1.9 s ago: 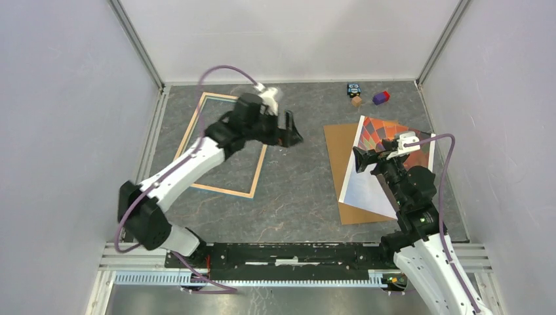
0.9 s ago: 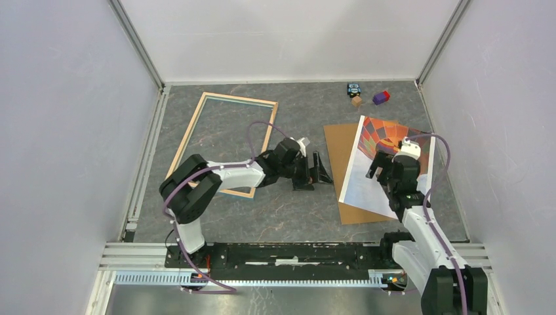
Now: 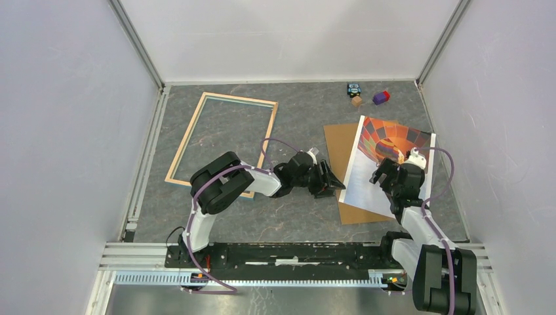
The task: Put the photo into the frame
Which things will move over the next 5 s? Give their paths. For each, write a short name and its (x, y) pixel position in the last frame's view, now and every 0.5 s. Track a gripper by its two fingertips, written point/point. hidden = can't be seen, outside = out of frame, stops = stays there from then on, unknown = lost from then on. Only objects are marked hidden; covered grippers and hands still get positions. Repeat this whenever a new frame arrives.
clear pane: (290, 155) (290, 155) (290, 155) (287, 155) (280, 154) (274, 153) (272, 152) (272, 152) (272, 152) (275, 151) (276, 151)
robot's left gripper: (336, 193)/(345, 187) (341, 189)/(345, 186) (339, 185)/(339, 185) (275, 166)/(275, 166) (237, 179)/(237, 179) (229, 181)/(229, 181) (221, 186)/(228, 177) (203, 175)/(220, 158) (219, 155)/(233, 141) (240, 154)/(244, 150) (259, 152)/(259, 152)
robot's right gripper: (374, 173)/(395, 183) (372, 172)/(393, 181) (369, 173)/(389, 181) (352, 177)/(372, 179) (333, 177)/(350, 177) (311, 183)/(324, 184) (307, 179)/(321, 178) (308, 180)/(322, 177) (310, 182)/(324, 176) (311, 182)/(325, 177) (321, 180)/(337, 175)

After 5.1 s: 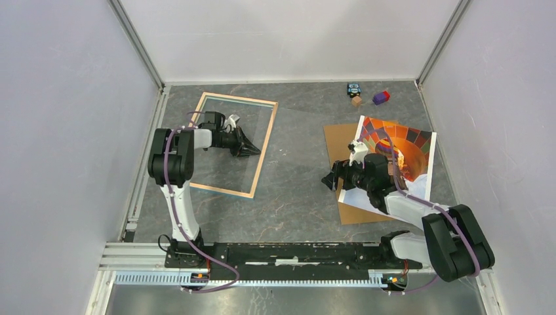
wooden picture frame: (225, 143) (231, 145) (237, 149) stops
clear pane: (276, 151) (275, 151) (255, 149) (246, 148) (242, 147) stops
robot's left gripper: (259, 153)/(260, 152) (266, 154)/(267, 153) (271, 154)/(271, 154) (233, 150)/(233, 150) (216, 145)/(216, 145) (213, 145)/(213, 145) (213, 141)/(213, 141) (210, 139)/(210, 139) stops

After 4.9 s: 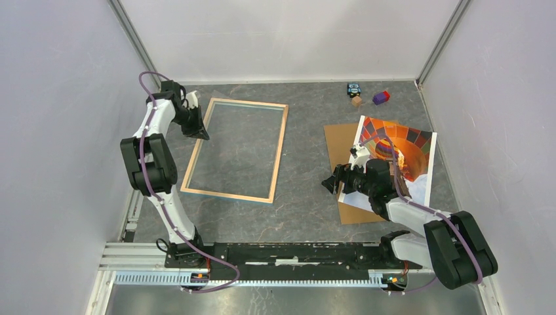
robot's left gripper: (208, 138)/(208, 138) (209, 138)/(209, 138) (203, 138)/(211, 136) (202, 139)/(213, 136) (193, 141)/(214, 137) (193, 143)/(215, 136) (249, 147)/(270, 147) (281, 169)/(298, 171) (288, 169)/(304, 173) stops
robot's right gripper: (322, 182)/(338, 177) (322, 182)/(337, 177) (322, 182)/(337, 178) (322, 183)/(337, 178) (322, 183)/(337, 178) (322, 183)/(338, 178) (321, 181)/(338, 175) (343, 168)/(366, 165) (403, 174)/(427, 188) (416, 196)/(433, 218) (413, 202)/(429, 224)

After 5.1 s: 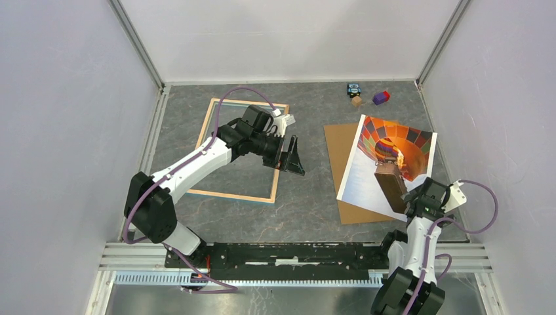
hot-air balloon photo: (388, 167) (380, 157) (380, 157) (380, 157) (380, 157) (380, 157) (380, 156) (381, 155) (382, 155) (381, 156) (370, 163)
robot's left gripper: (288, 170)/(304, 173) (288, 172)/(304, 175) (305, 187)/(323, 186) (318, 180)/(336, 175) (323, 180)/(340, 173) (328, 179)/(344, 171) (333, 172)/(343, 166) (342, 157)/(350, 152) (345, 152)/(351, 148) (349, 147)/(349, 147) (336, 152)/(336, 152)
robot's right gripper: (412, 201)/(427, 223) (394, 192)/(409, 210) (398, 186)/(418, 202) (386, 179)/(406, 191) (386, 176)/(406, 188) (386, 175)/(406, 187) (386, 175)/(406, 187) (386, 175)/(406, 187) (385, 175)/(405, 187) (384, 175)/(404, 187) (378, 175)/(400, 183)

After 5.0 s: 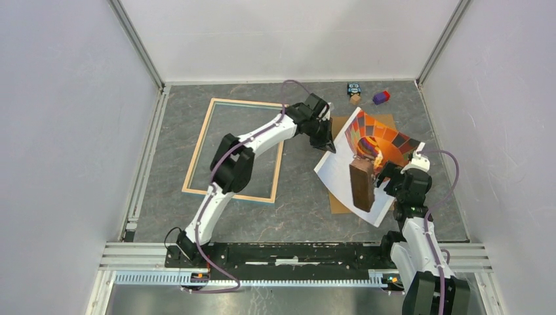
hot-air balloon photo: (369, 164) (284, 116) (202, 120) (229, 143) (236, 151) stops
robot's left gripper: (335, 152)/(335, 152) (258, 111)/(258, 111) (214, 119)/(214, 119) (252, 153)/(252, 153) (260, 158)/(260, 158) (260, 153)/(260, 153) (259, 151)/(259, 151) (257, 150)/(262, 155) (257, 149)/(273, 162) (276, 162)/(298, 169) (322, 189)/(338, 184)
robot's right gripper: (378, 175)/(400, 183) (375, 174)/(397, 181) (371, 175)/(394, 182) (371, 176)/(393, 182) (371, 176)/(393, 183) (370, 176)/(392, 182) (370, 176)/(392, 182) (370, 176)/(392, 182) (369, 176)/(391, 182) (367, 178)/(389, 183) (370, 169)/(393, 174)

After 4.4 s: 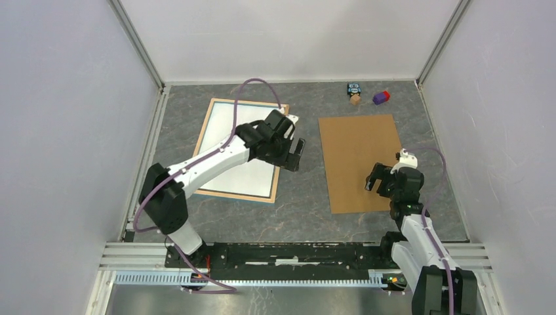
brown backing board: (365, 164) (365, 164) (365, 164) (365, 164) (366, 161) (360, 153) (354, 147) (337, 140) (292, 120) (244, 103) (224, 117)
robot's left gripper: (275, 161)/(297, 169) (322, 188)/(337, 184) (322, 193)/(337, 184) (326, 186)/(343, 177) (329, 180)/(342, 172) (332, 171)/(338, 166) (335, 168)/(338, 166) (330, 163)/(331, 162) (286, 135)/(288, 135) (239, 116)/(240, 116) (224, 128)/(225, 128)
robot's right gripper: (367, 178)/(389, 183) (369, 170)/(392, 175) (400, 162)/(421, 174) (395, 164)/(414, 177) (393, 162)/(410, 174) (387, 160)/(405, 171) (376, 160)/(392, 170) stops

